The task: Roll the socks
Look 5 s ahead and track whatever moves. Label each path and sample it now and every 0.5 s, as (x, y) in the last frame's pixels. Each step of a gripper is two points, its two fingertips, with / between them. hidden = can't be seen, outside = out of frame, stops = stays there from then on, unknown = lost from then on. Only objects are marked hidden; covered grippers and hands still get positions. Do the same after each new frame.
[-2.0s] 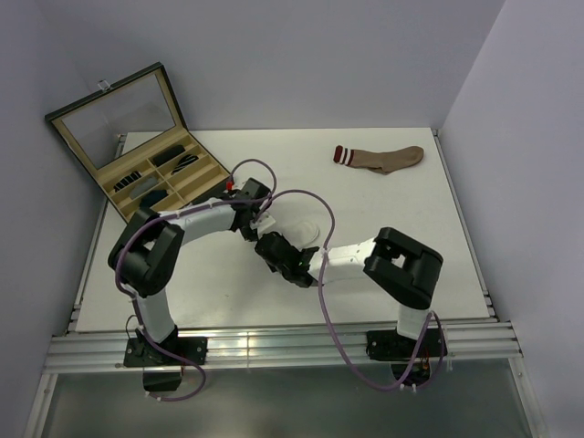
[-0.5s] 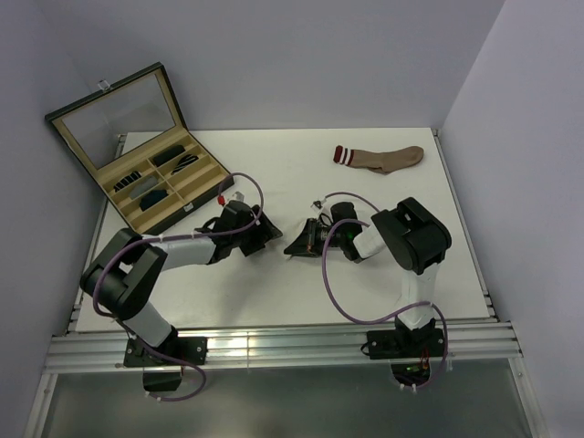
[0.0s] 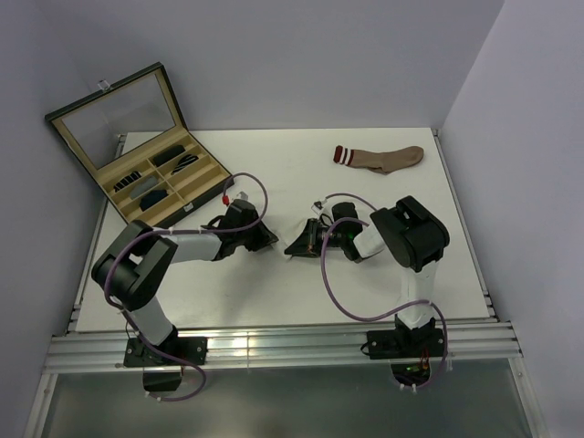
robot's left gripper: (274, 240)/(276, 239) (274, 240)/(274, 240) (273, 240)/(273, 240) (273, 241)/(273, 241) (273, 241)/(273, 241) (251, 249)/(275, 234) (255, 242)/(277, 227) (267, 247)/(286, 236) (278, 240)/(287, 236) (284, 237)/(284, 237) (275, 239)/(275, 239)
robot's right gripper: (287, 252)/(287, 252) (289, 251)/(295, 251) (279, 256)/(290, 250) (274, 251)/(283, 245) (278, 251)/(278, 251) (284, 247)/(284, 247) (290, 248)/(290, 248) (293, 249)/(293, 249) (292, 248)/(292, 248) (294, 247)/(300, 248) (287, 249)/(296, 245)

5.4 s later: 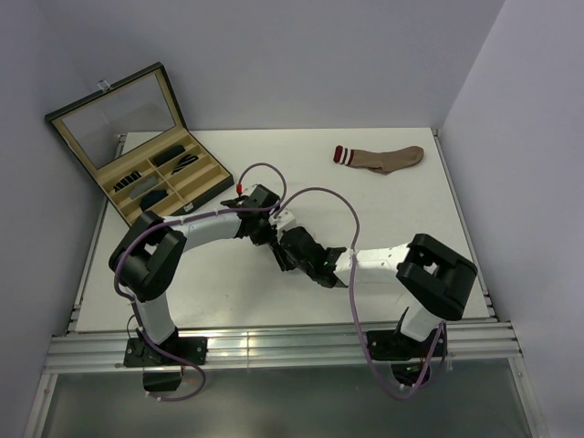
robot's left gripper: (273, 240)/(273, 240) (270, 241)/(275, 238) (255, 248)/(278, 235) (256, 245)/(278, 231) (263, 249)/(282, 237) (274, 241)/(282, 236) (280, 236)/(283, 235) (273, 237)/(275, 236) (272, 238)/(275, 237) (271, 237)/(275, 236) (257, 242)/(281, 233)
robot's right gripper: (276, 254)/(285, 247) (282, 251)/(282, 251) (287, 248)/(287, 248) (288, 248)/(288, 248) (292, 247)/(292, 247) (292, 247)/(292, 247) (295, 242)/(300, 242) (283, 248)/(295, 241) (279, 257)/(290, 248) (284, 250)/(284, 250) (287, 250)/(287, 250)

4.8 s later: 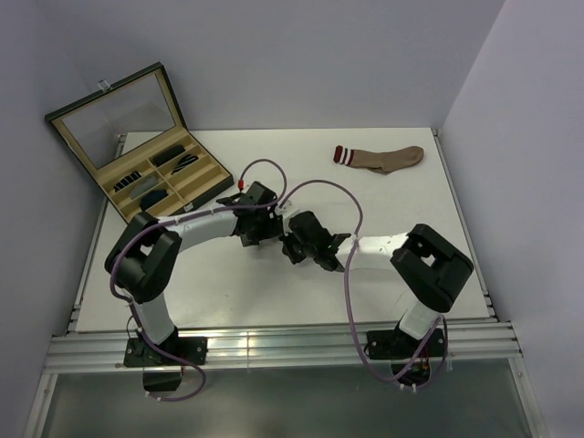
robot's left gripper: (259, 242)/(283, 234) (248, 238)/(270, 226) (257, 246)/(277, 234) (267, 238)/(282, 229) (275, 234)/(278, 233) (272, 235)/(275, 234) (273, 236)/(276, 235) (269, 237)/(280, 233) (256, 239)/(280, 230) (253, 235)/(275, 222) (262, 237)/(282, 225)
robot's right gripper: (286, 250)/(286, 250) (287, 252)/(287, 252) (288, 249)/(288, 249) (288, 248)/(288, 248) (292, 244)/(294, 244) (280, 243)/(292, 235) (272, 253)/(282, 244) (277, 247)/(277, 247) (285, 242)/(285, 242) (287, 240)/(287, 240) (289, 236)/(289, 236)

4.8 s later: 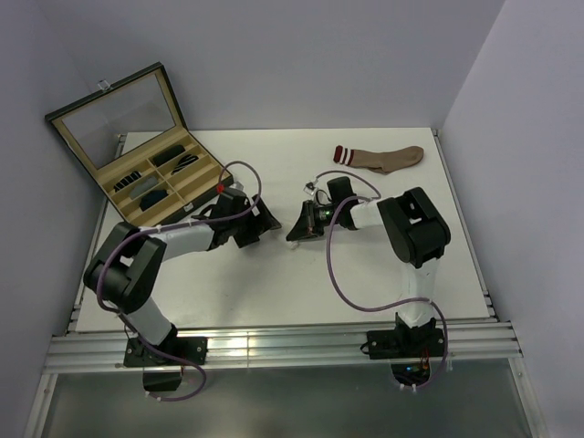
robot's left gripper: (259, 238)/(280, 225) (266, 231)/(285, 220) (276, 225)/(285, 219) (279, 222)/(281, 220) (276, 225)/(278, 224) (276, 229)/(279, 228) (272, 231)/(281, 228) (249, 235)/(271, 222) (249, 237)/(266, 221) (263, 241)/(280, 226) (270, 237)/(283, 226)
robot's right gripper: (288, 238)/(288, 238) (292, 234)/(292, 234) (293, 232)/(293, 232) (294, 220)/(302, 221) (279, 237)/(291, 228) (283, 250)/(293, 240) (286, 246)/(287, 246) (289, 246)/(290, 245) (281, 248)/(283, 247) stops

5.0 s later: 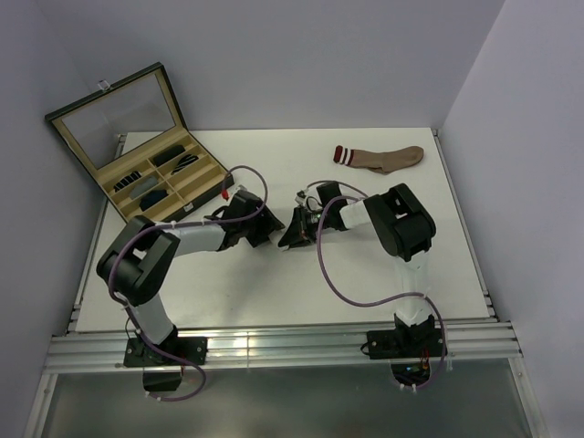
white sock: (277, 239) (278, 236) (248, 203) (209, 162) hidden hidden (189, 171) stops
robot's left gripper: (270, 237)/(283, 226) (276, 231)/(277, 230) (251, 203)/(252, 203) (210, 152)/(211, 152) (192, 149)/(194, 149) (193, 161)/(194, 162) (188, 172)/(189, 173) (191, 176)/(192, 177) (195, 178)/(195, 178) (190, 174)/(197, 180) (190, 172)/(197, 178)
robot's right gripper: (280, 246)/(281, 246) (280, 241)/(285, 245) (303, 218)/(320, 219) (351, 190)/(382, 190) (354, 198)/(386, 200) (352, 201)/(383, 202) (350, 203)/(381, 202) stops

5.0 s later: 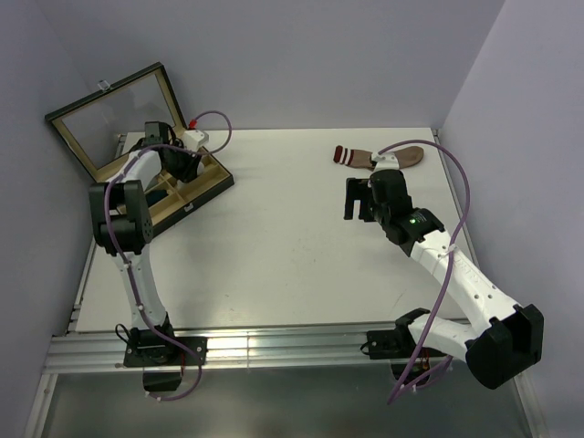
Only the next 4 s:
robot's left gripper: (190, 172)/(197, 177) (192, 172)/(198, 176) (195, 175)/(200, 179) (192, 173)/(200, 179) (189, 173)/(200, 179) (186, 171)/(199, 179) (185, 160)/(200, 166) (128, 122)/(157, 117) (62, 180)/(104, 160)
robot's right gripper: (348, 205)/(378, 204) (347, 205)/(376, 204) (346, 206)/(374, 205) (344, 208)/(372, 207) (343, 210)/(370, 208) (342, 211)/(369, 209) (343, 211)/(369, 209) (363, 187)/(394, 189) (406, 191)/(442, 199)

